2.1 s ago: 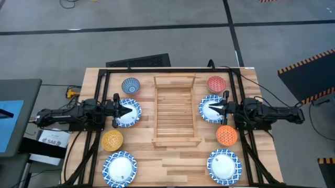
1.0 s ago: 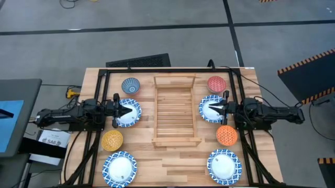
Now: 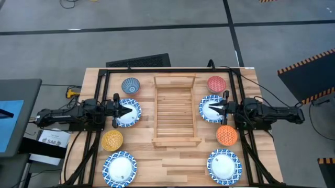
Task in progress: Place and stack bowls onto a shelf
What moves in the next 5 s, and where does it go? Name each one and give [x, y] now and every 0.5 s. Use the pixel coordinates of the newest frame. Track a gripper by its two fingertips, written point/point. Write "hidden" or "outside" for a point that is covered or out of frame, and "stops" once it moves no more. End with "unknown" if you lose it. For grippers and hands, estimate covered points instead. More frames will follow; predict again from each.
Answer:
red patterned bowl: [216, 85] [216, 85] [216, 85] [216, 85] [216, 85] [216, 85] [216, 84] [216, 81] [214, 86] [188, 98] [176, 96]
robot's right gripper: [209, 107]/[209, 105] [215, 99]/[215, 98] [223, 79]/[223, 79] [208, 62]/[209, 62] [211, 78]/[212, 79] [219, 88]/[225, 91] [220, 86]/[227, 90] [223, 87]/[224, 87] [223, 84]/[224, 84] [191, 100]/[191, 99] [181, 96]/[182, 96]

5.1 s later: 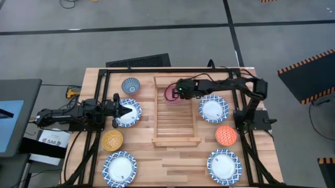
blue-rimmed white plate: [127, 113] [127, 113] [127, 113] [127, 113] [127, 113] [127, 113] [127, 113] [127, 113] [127, 113] [127, 112] [134, 108]
robot's left gripper: [132, 110]/[132, 110] [132, 110]/[132, 110] [132, 110]/[132, 110] [132, 110]/[132, 110] [132, 110]/[132, 110] [132, 108]/[132, 108] [114, 85]/[114, 85] [131, 92]/[135, 95] [135, 111]/[141, 113] [138, 115]/[144, 117] [142, 114]/[142, 114]
robot's right gripper: [181, 96]/[181, 96] [180, 96]/[181, 96] [181, 92]/[185, 92] [198, 97]/[205, 92] [202, 97]/[206, 94] [197, 89]/[201, 86] [194, 86]/[197, 83] stops

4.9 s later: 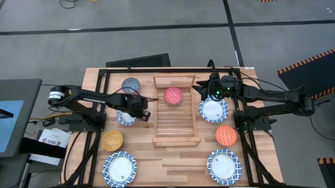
blue-rimmed white plate: [130, 111] [151, 97] [162, 105] [173, 113] [178, 119] [178, 120] [177, 123] stops
robot's left gripper: [142, 115]/[142, 115] [154, 105]/[154, 105] [171, 113]/[171, 113] [174, 124]/[174, 124] [172, 127]/[172, 127] [172, 127]/[170, 128] [172, 122]/[168, 128] [172, 110]/[171, 117] [175, 88]/[175, 96] [154, 81]/[156, 89] [144, 81]/[147, 87]
robot's right gripper: [193, 86]/[197, 83] [195, 83]/[198, 78] [206, 74]/[209, 69] [208, 74]/[210, 69] [208, 74]/[210, 68] [208, 74]/[210, 68] [208, 74]/[210, 68] [207, 75]/[210, 70] [206, 78]/[209, 73] stops

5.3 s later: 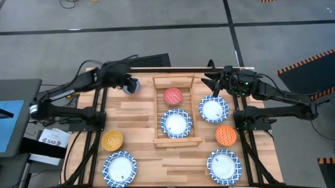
blue striped bowl: [131, 86] [131, 86] [131, 86] [130, 86] [127, 83] [133, 93] [160, 97] [171, 95] stops
robot's left gripper: [132, 76]/[137, 80] [131, 89]/[135, 93] [132, 89]/[135, 94] [132, 92]/[134, 95] [131, 91]/[131, 91] [139, 101]/[139, 101] [166, 103]/[166, 103] [171, 101]/[171, 101] [169, 102]/[169, 102] [171, 102]/[170, 103] [173, 100]/[172, 104]
robot's right gripper: [201, 79]/[204, 75] [199, 82]/[202, 77] [199, 82]/[202, 77] [199, 82]/[202, 77] [199, 82]/[202, 77] [199, 82]/[202, 77] [201, 77]/[204, 72] [208, 73]/[211, 68] [207, 75]/[210, 70] stops

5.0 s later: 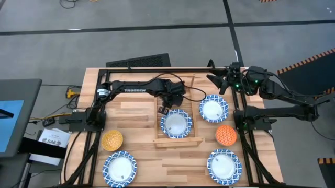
robot's left gripper: [173, 100]/[172, 104] [174, 93]/[174, 98] [176, 98]/[176, 98] [177, 99]/[177, 99] [175, 100]/[175, 100] [173, 89]/[173, 89] [156, 83]/[156, 83] [155, 83]/[155, 83] [155, 83]/[155, 83] [154, 83]/[154, 83] [151, 86]/[151, 86]
robot's right gripper: [207, 76]/[210, 71] [207, 76]/[210, 71] [207, 76]/[210, 71] [207, 77]/[210, 72] [207, 77]/[210, 73] [198, 85]/[202, 81] [189, 89]/[189, 89] [181, 91]/[181, 91] [179, 92]/[179, 92] [183, 84]/[183, 84] [197, 82]/[197, 81]

